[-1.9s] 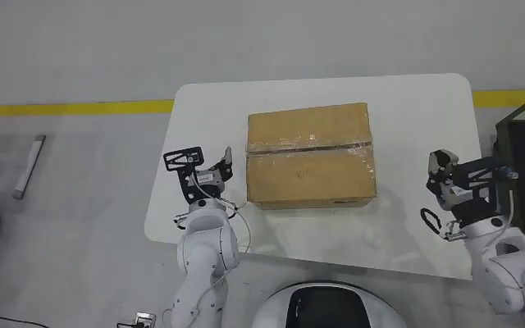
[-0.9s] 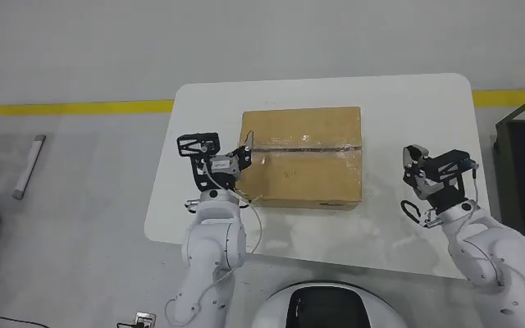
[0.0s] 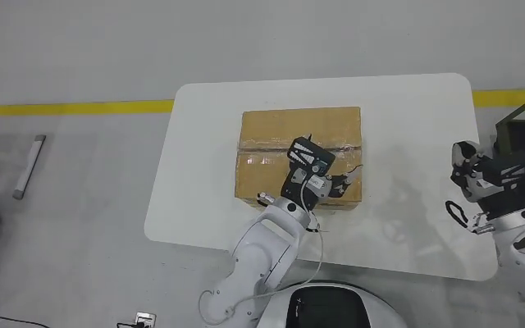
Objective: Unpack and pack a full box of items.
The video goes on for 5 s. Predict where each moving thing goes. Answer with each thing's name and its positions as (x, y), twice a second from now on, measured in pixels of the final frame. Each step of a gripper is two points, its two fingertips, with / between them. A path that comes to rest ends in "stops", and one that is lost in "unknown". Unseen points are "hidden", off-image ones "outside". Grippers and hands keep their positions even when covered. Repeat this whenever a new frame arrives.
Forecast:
clear packing tape strip: (299, 149) (299, 149) (295, 150) (287, 149) (280, 148) (262, 147) (233, 148) (219, 149) (232, 143) hidden hidden
robot's left gripper: (304, 136)/(364, 171) (320, 143)/(363, 186) (323, 139)/(342, 176) (333, 135)/(340, 159) (335, 146)/(335, 146) (265, 120)/(265, 121) (184, 130)/(184, 130) (157, 144)/(158, 145) (97, 136)/(152, 155) (203, 108)/(253, 139) (296, 118)/(330, 164)
robot's right gripper: (453, 144)/(453, 143) (447, 143)/(448, 143) (446, 141)/(446, 141) (442, 137)/(443, 137) (440, 134)/(440, 134) (431, 130)/(432, 130) (415, 130)/(416, 130) (415, 129)/(415, 129) (396, 116)/(396, 116) (356, 163)/(357, 163) (407, 142)/(408, 142)

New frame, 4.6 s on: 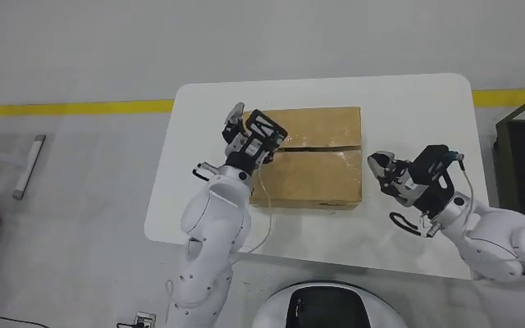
cardboard box: (299, 157) (299, 156) (298, 155) (296, 143) (295, 132) (294, 127) (294, 127) (294, 126) (295, 125) (298, 125) (302, 132)
robot's left gripper: (231, 105)/(280, 140) (295, 119)/(325, 166) (274, 94)/(298, 139) (271, 45)/(297, 93) (278, 41)/(298, 88) (270, 27)/(299, 74) (231, 70)/(274, 111) (203, 114)/(253, 148) (214, 115)/(262, 150) (211, 81)/(269, 118) (255, 90)/(298, 139)
robot's right gripper: (365, 159)/(366, 159) (411, 142)/(411, 142) (414, 142)/(414, 142) (417, 142)/(417, 141) (421, 142)/(422, 142) (408, 133)/(423, 127) (357, 144)/(372, 128) (336, 144)/(355, 123) (337, 137)/(342, 130) (352, 134)/(352, 133) (350, 171)/(350, 170)

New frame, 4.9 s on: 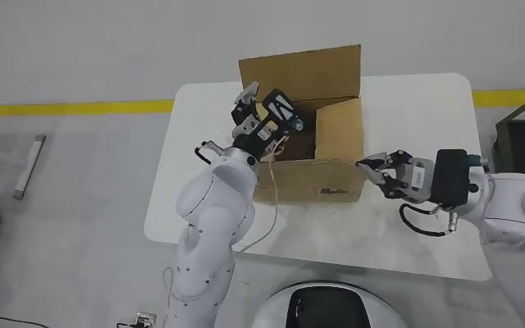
cardboard box: (302, 130) (301, 136) (302, 137) (302, 143) (301, 150) stops
robot's left gripper: (245, 83)/(292, 130) (271, 111)/(308, 165) (280, 126)/(313, 184) (267, 123)/(303, 179) (277, 121)/(308, 177) (286, 140)/(307, 192) (272, 134)/(293, 183) (239, 116)/(266, 164) (263, 115)/(298, 160) (266, 117)/(301, 162) (275, 122)/(303, 168)
robot's right gripper: (354, 164)/(355, 163) (346, 187)/(347, 184) (373, 147)/(381, 130) (348, 201)/(348, 200) (345, 235)/(345, 234) (389, 159)/(389, 159) (347, 153)/(347, 152) (344, 160)/(345, 159) (399, 106)/(400, 106) (383, 119)/(433, 100) (379, 124)/(440, 100)

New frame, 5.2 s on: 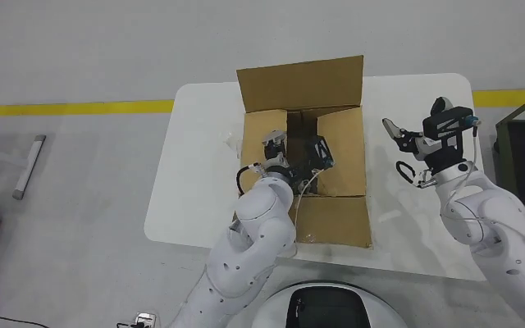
robot's left gripper: (272, 129)/(294, 174) (271, 137)/(281, 163) (264, 141)/(265, 141) (257, 128)/(258, 129) (259, 126)/(259, 126) (255, 125)/(255, 125) (247, 124)/(248, 124) (193, 111)/(239, 133) (167, 121)/(217, 145) (168, 130)/(215, 155) (167, 91)/(220, 121)
robot's right gripper: (379, 124)/(440, 100) (379, 124)/(440, 100) (379, 124)/(440, 100) (379, 124)/(440, 100) (379, 124)/(440, 100) (354, 136)/(409, 116) (336, 136)/(339, 135) (337, 134)/(337, 133) (338, 132)/(338, 131) (342, 128)/(343, 127) (405, 104)/(406, 104)

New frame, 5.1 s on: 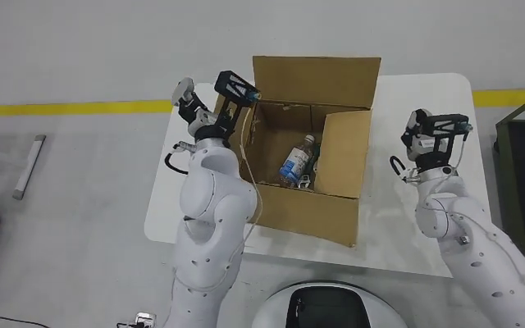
cardboard box: (302, 148) (302, 148) (302, 148) (302, 149) (302, 149) (302, 149) (304, 148) (305, 148) (308, 148) (312, 148) (313, 148)
robot's left gripper: (175, 83)/(229, 114) (261, 80)/(323, 114) (312, 111)/(368, 150) (302, 145)/(355, 152) (304, 162)/(350, 160) (314, 172)/(356, 161) (319, 150)/(363, 139) (358, 129)/(420, 147) (392, 139)/(458, 169) (395, 150)/(456, 190) (388, 157)/(447, 195)
robot's right gripper: (412, 111)/(412, 111) (405, 136)/(406, 136) (401, 141)/(402, 141) (398, 144)/(399, 144) (386, 150)/(387, 149) (378, 152)/(379, 152) (412, 133)/(413, 133) (440, 123)/(471, 149) (459, 112)/(476, 146) (443, 108)/(446, 130) (432, 104)/(432, 129)

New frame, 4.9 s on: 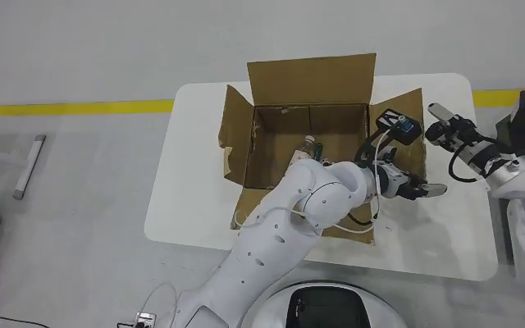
cardboard box: (313, 148) (313, 148) (314, 148) (315, 148) (323, 144) (323, 144) (322, 145) (322, 145) (322, 144) (326, 140) (330, 138)
plastic bottle with blue and white label: (299, 162) (299, 162) (299, 162) (300, 161) (306, 158) (307, 158) (306, 158) (307, 157) (311, 154) (311, 129) (282, 90)
green-handled adjustable wrench: (315, 166) hidden hidden hidden (323, 163) (322, 164) (321, 164) (321, 165) (323, 164) (327, 162) (329, 161)
round metal flange: (326, 167) hidden hidden (328, 167) (334, 164) (334, 164) (333, 165) (333, 165) (334, 165) (339, 163) (342, 162)
robot's left gripper: (389, 155)/(448, 194) (387, 156)/(445, 194) (320, 141)/(366, 178) (304, 154)/(345, 191) (297, 147)/(341, 178) (295, 151)/(336, 181) (287, 152)/(327, 178) (286, 157)/(318, 178) (293, 161)/(313, 175) (294, 139)/(319, 151) (269, 98)/(300, 105)
robot's right gripper: (431, 104)/(433, 128) (414, 118)/(418, 127) (415, 125)/(415, 125) (413, 128)/(413, 128) (423, 118)/(423, 119) (427, 118)/(427, 118) (423, 122)/(423, 122) (423, 123)/(423, 123) (421, 122)/(422, 122) (430, 113)/(430, 113) (447, 86)/(460, 103)

